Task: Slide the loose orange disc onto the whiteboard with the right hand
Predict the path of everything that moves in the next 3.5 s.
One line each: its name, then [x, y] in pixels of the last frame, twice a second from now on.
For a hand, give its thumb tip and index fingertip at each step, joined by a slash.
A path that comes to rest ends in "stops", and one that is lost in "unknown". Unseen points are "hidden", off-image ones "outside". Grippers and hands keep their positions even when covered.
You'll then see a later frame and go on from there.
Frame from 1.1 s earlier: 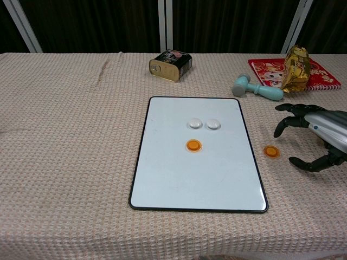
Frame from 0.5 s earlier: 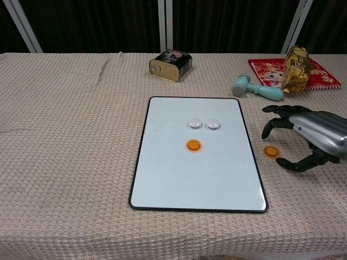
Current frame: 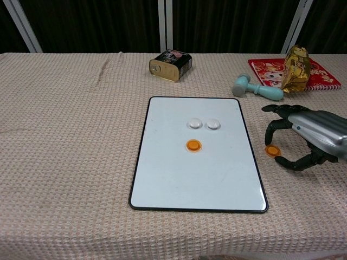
orange disc: [273, 151] [250, 135] [220, 138] [214, 145] [209, 146] stops
right robot hand: [275, 158]/[267, 144] [254, 143]/[245, 129] [224, 146]/[215, 132] [217, 152]/[208, 139] [212, 153]/[204, 140] [211, 153]/[202, 140] [211, 152]/[199, 132] [217, 151]/[190, 102]

